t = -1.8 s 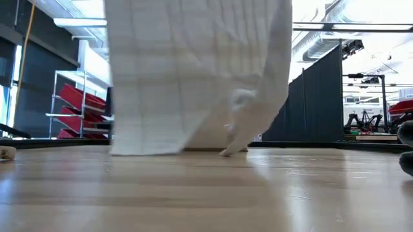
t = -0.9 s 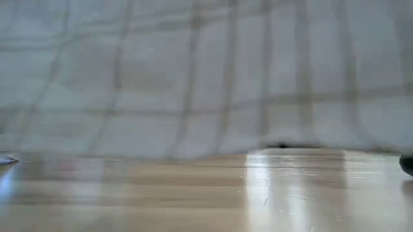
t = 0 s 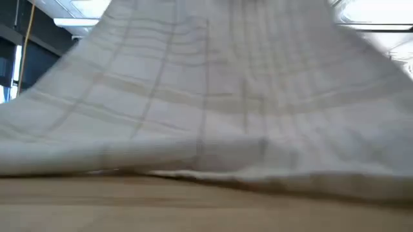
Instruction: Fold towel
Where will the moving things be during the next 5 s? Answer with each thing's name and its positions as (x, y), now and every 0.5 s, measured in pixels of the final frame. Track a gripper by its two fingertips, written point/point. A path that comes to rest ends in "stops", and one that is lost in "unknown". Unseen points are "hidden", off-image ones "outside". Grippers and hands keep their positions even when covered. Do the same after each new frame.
white plaid towel: (216, 100) (206, 100) (217, 100) (230, 97) (232, 95) (229, 93) (229, 103) (232, 103) (229, 139) (216, 152) (209, 156)
robot's left gripper: outside outside outside outside outside outside (156, 30)/(156, 30) (136, 26)/(136, 26) (111, 97)/(111, 97) (71, 131)/(71, 131) outside
robot's right gripper: outside outside outside outside outside outside (296, 12)/(296, 13) (312, 10)/(312, 10) (301, 106)/(301, 106) (355, 183)/(355, 183) (382, 190)/(382, 190)

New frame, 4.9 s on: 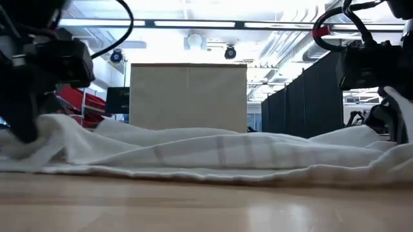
white plaid towel: (210, 156) (204, 156) (206, 138) (212, 117) (216, 111) (220, 108) (223, 110) (223, 113) (216, 126) (216, 154) (216, 162)
robot's left gripper: (27, 139)/(27, 139) outside (58, 73)/(58, 72) (119, 37)/(119, 37) outside outside (143, 20)/(143, 20) (108, 43)/(108, 43) (73, 53)/(73, 53) (17, 69)/(11, 61) (36, 64)/(17, 34)
robot's right gripper: (383, 190)/(383, 190) (367, 183)/(367, 183) (328, 90)/(328, 90) (299, 17)/(299, 17) outside outside (308, 3)/(308, 3) (337, 34)/(337, 34) (412, 86)/(412, 86) outside outside

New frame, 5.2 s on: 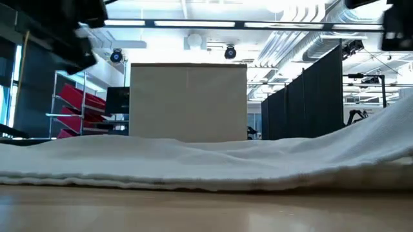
white plaid towel: (216, 162) (216, 162) (216, 162) (214, 161) (211, 159) stops
robot's left gripper: (94, 68)/(86, 52) (129, 119)/(129, 119) (128, 152)/(128, 152) (122, 154)/(122, 154) (105, 152)/(105, 152) (112, 139)/(112, 139) (117, 138)/(117, 138) (97, 148)/(97, 148) (90, 152)/(90, 152) (95, 150)/(95, 150) (100, 149)/(100, 149)
robot's right gripper: (373, 54)/(371, 70) (311, 123)/(311, 123) (308, 149)/(308, 149) (302, 167)/(302, 167) (331, 160)/(331, 160) (308, 147)/(308, 147) (293, 164)/(293, 164) (284, 147)/(284, 147) (287, 157)/(287, 157) (284, 158)/(284, 158) (280, 156)/(289, 161)

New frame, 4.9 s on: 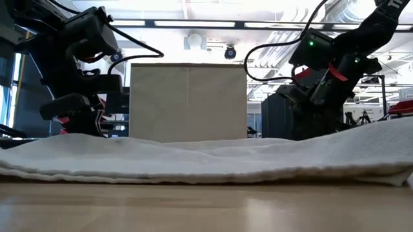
white plaid towel: (208, 159) (208, 159) (208, 159) (208, 156) (207, 154) (206, 155) (205, 156) (204, 160) (201, 167) stops
robot's left gripper: (100, 149)/(100, 149) (101, 148)/(101, 148) (101, 148)/(101, 148) (86, 153)/(86, 153) (84, 153)/(84, 153) (89, 147)/(89, 147) (56, 108)/(56, 108) (3, 161)/(3, 161) outside (56, 77)/(56, 77) (54, 57)/(54, 57)
robot's right gripper: (281, 157)/(289, 161) (272, 150)/(282, 156) (277, 153)/(277, 153) (285, 141)/(285, 141) (286, 125)/(286, 125) (291, 126)/(298, 131) (325, 116)/(328, 128) (339, 171)/(339, 171) (398, 159)/(398, 159) (290, 114)/(290, 114) (259, 128)/(262, 131)

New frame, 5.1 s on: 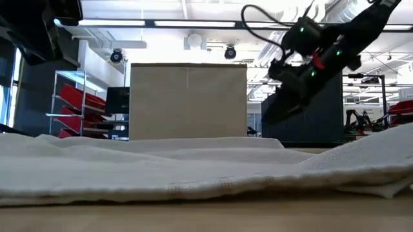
white plaid towel: (200, 168) (200, 169) (200, 169) (200, 170) (200, 170) (205, 161) (213, 138) (213, 129) (212, 137) (210, 146) (208, 153)
robot's left gripper: (52, 56)/(52, 56) (42, 84)/(42, 83) (58, 115)/(57, 116) (73, 124)/(79, 125) (60, 147)/(67, 148) (85, 135)/(85, 135) (131, 80)/(131, 80) (110, 81)/(110, 81) (97, 94)/(97, 94) (72, 121)/(67, 120) (45, 99)/(29, 86)
robot's right gripper: (254, 135)/(258, 136) (257, 165)/(260, 164) (260, 165)/(260, 165) (262, 164)/(262, 164) (263, 163)/(263, 163) (265, 139)/(265, 139) (279, 78)/(279, 78) (301, 90)/(301, 90) (333, 116)/(333, 116) (366, 141)/(359, 142) outside/(396, 128)

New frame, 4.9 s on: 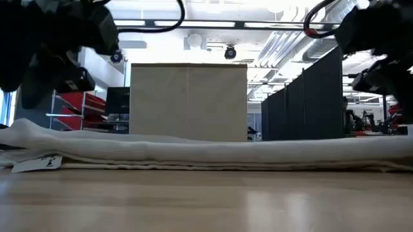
white plaid towel: (208, 153) (208, 153) (212, 151) (216, 150) (216, 150) (215, 150) (222, 144) (236, 134) (233, 138) (229, 143) (229, 144)
robot's left gripper: (32, 102)/(14, 88) (85, 128)/(83, 127) (87, 149)/(87, 149) (109, 103)/(109, 103) (86, 118)/(86, 118) (75, 142)/(75, 142) (103, 153)/(103, 153) (150, 154)/(150, 154) (156, 151)/(156, 151) (144, 131)/(144, 131) (167, 109)/(167, 109)
robot's right gripper: outside/(398, 135) (346, 145)/(346, 145) (329, 163)/(329, 163) (324, 114)/(324, 114) (324, 141)/(339, 142) (324, 171)/(332, 171) (310, 118)/(310, 118) (214, 88)/(214, 89) (180, 108)/(183, 111) (210, 75)/(219, 84) (263, 111)/(264, 111)

